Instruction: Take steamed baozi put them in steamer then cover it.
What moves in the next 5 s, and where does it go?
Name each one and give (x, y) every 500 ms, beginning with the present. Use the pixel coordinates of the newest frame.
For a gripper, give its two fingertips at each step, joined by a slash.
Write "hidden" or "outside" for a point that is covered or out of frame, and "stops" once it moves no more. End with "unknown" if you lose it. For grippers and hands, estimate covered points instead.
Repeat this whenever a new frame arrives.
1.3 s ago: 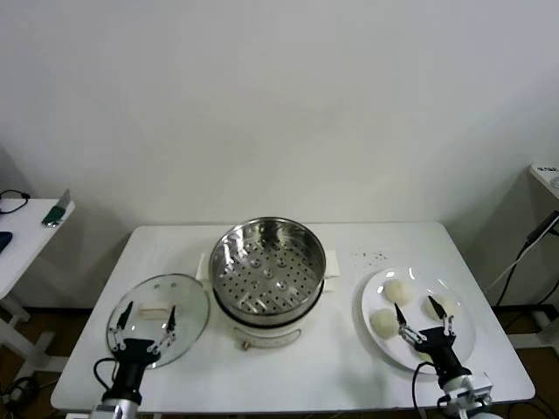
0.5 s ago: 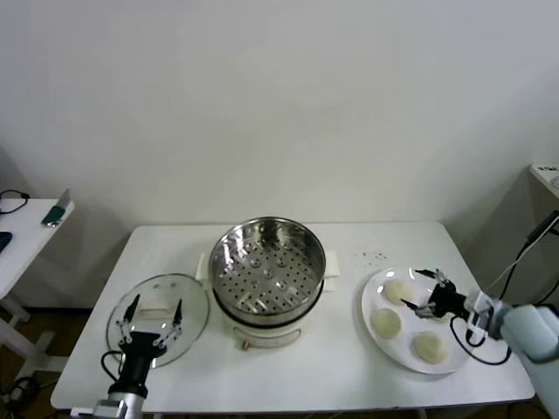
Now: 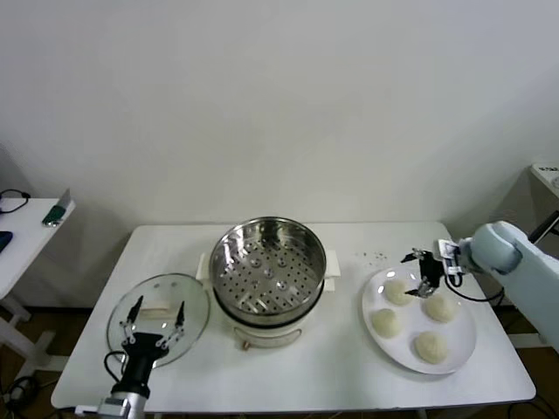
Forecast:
white baozi: (398, 292) (398, 292) (397, 292) (392, 285) (370, 250) (348, 215) (297, 213) (270, 240) (268, 251) stops
robot's left gripper: (144, 294)/(184, 299) (138, 296)/(178, 301) (136, 298)/(176, 303) (136, 299)/(176, 303) (138, 301)/(178, 306) (146, 308)/(185, 314) stops
robot's right gripper: (406, 269)/(411, 300) (408, 276)/(416, 304) (399, 281)/(408, 308) (400, 282)/(408, 305) (386, 247)/(399, 270) (331, 202)/(357, 216) (274, 217)/(303, 220) (257, 246)/(284, 245) (256, 252)/(287, 251) (278, 220)/(311, 227) (347, 223)/(366, 253)

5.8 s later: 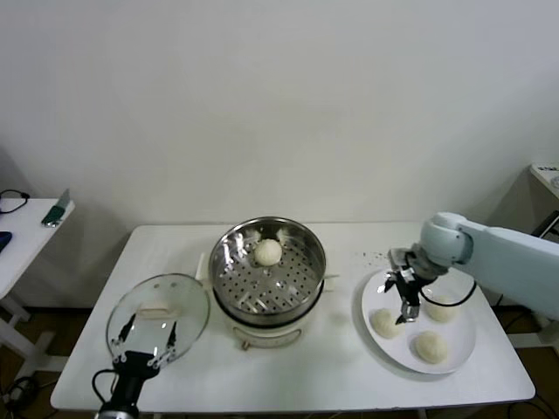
white baozi: (385, 323) (385, 323) (386, 316) (379, 278) (332, 219) (266, 237) (239, 266) (238, 278) stops
robot's left gripper: (137, 313)/(177, 320) (135, 317)/(175, 323) (133, 319)/(173, 324) (138, 321)/(178, 328) (148, 326)/(187, 335) (146, 324)/(185, 334) (147, 324)/(185, 333) (149, 322)/(187, 331) (149, 321)/(188, 330) (143, 315)/(182, 323) (142, 315)/(181, 322)
robot's right gripper: (391, 299)/(401, 331) (387, 310)/(395, 341) (389, 312)/(395, 336) (380, 250)/(384, 273) (317, 201)/(320, 225) (258, 233)/(261, 257) (241, 263)/(245, 287) (243, 263)/(249, 294) (284, 234)/(293, 265) (365, 261)/(377, 294) (412, 314)/(426, 349)

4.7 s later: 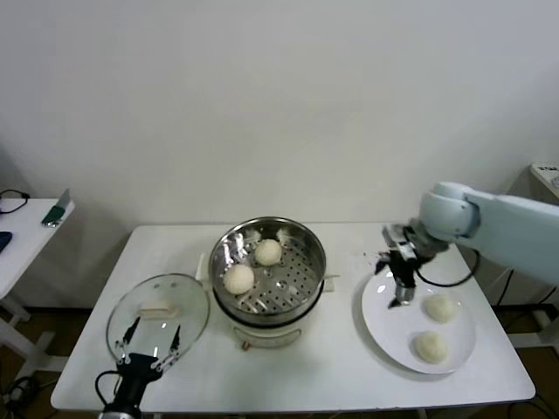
white baozi: (431, 347) (431, 347) (431, 347) (431, 344) (410, 300) (372, 264) (330, 279) (288, 294) (271, 301) stops
robot's left gripper: (142, 315)/(181, 323) (141, 316)/(181, 323) (142, 318)/(181, 325) (141, 318)/(181, 326) (141, 318)/(180, 325) (149, 310)/(188, 317) (150, 306)/(190, 314) (149, 305)/(189, 313) (144, 308)/(183, 315) stops
robot's right gripper: (389, 287)/(401, 321) (421, 323)/(435, 357) (429, 330)/(443, 365) (430, 334)/(443, 362) (405, 288)/(423, 311) (343, 231)/(369, 243) (276, 254)/(305, 256) (259, 297)/(289, 295) (256, 304)/(292, 300) (273, 259)/(309, 262) (350, 230)/(373, 257)

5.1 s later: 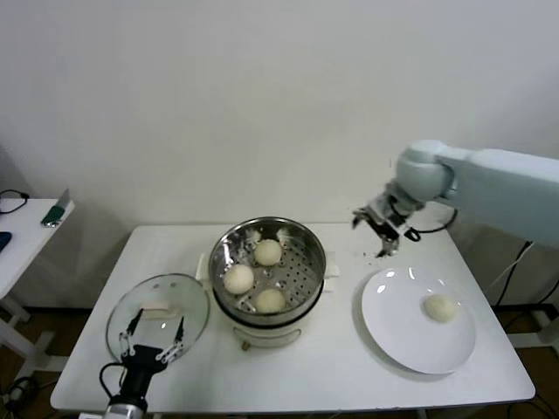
white baozi: (440, 307) (440, 307) (440, 307) (440, 307) (430, 298) (384, 259) (338, 219) (299, 241) (297, 261) (297, 272) (297, 272)
robot's right gripper: (369, 236)/(390, 265) (426, 281)/(437, 313) (445, 295)/(455, 326) (441, 296)/(450, 326) (440, 295)/(447, 318) (397, 243)/(401, 265) (338, 213)/(340, 236) (302, 235)/(306, 258) (302, 257)/(307, 281) (301, 252)/(306, 281) (303, 226)/(305, 257)

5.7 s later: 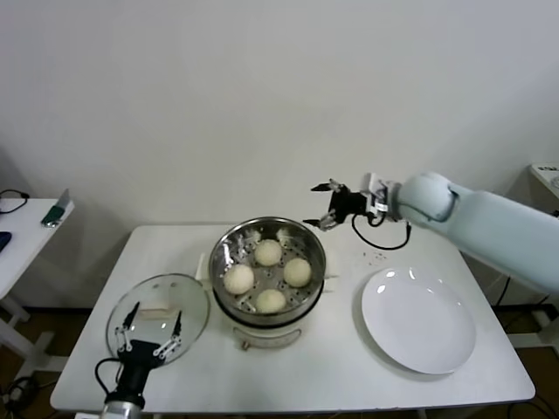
glass lid with white handle: (158, 320) (158, 320) (158, 320) (158, 320) (158, 320) (158, 319) (150, 319) (136, 311) (122, 286) (159, 257) (222, 251)
robot's left gripper: (141, 301)/(182, 309) (138, 297)/(178, 309) (151, 293)/(171, 316) (153, 295)/(158, 317) (153, 283)/(157, 304) (154, 276)/(159, 295) (156, 284)/(158, 291) (138, 279)/(139, 281) (107, 246)/(108, 248) (146, 213)/(148, 215) (222, 208)/(223, 211)
robot's right gripper: (314, 193)/(305, 225) (353, 179)/(328, 202) (418, 208)/(385, 218) (450, 244)/(414, 250) (458, 259)/(421, 264) (458, 266)/(421, 272) (459, 269)/(422, 275) (461, 266)/(424, 272) (456, 259)/(420, 268) (442, 251)/(408, 260) (440, 253)/(407, 262)

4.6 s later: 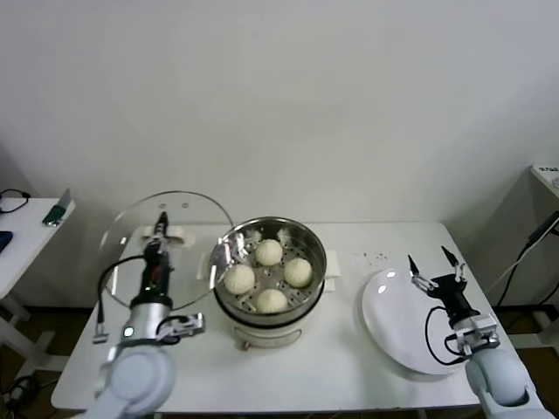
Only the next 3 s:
glass lid with white handle: (167, 251) (233, 252) (264, 259) (268, 264) stops
robot's left gripper: (162, 211)/(164, 214) (235, 209)/(235, 211) (268, 220)/(268, 222) (270, 226)/(271, 229) (270, 229)/(270, 231) (265, 221)/(268, 236) (250, 228)/(260, 255)
robot's right gripper: (440, 250)/(406, 259) (442, 254)/(408, 262) (448, 257)/(414, 266) (448, 257)/(414, 265) (449, 257)/(415, 265) (447, 260)/(413, 268) (446, 262)/(412, 269)

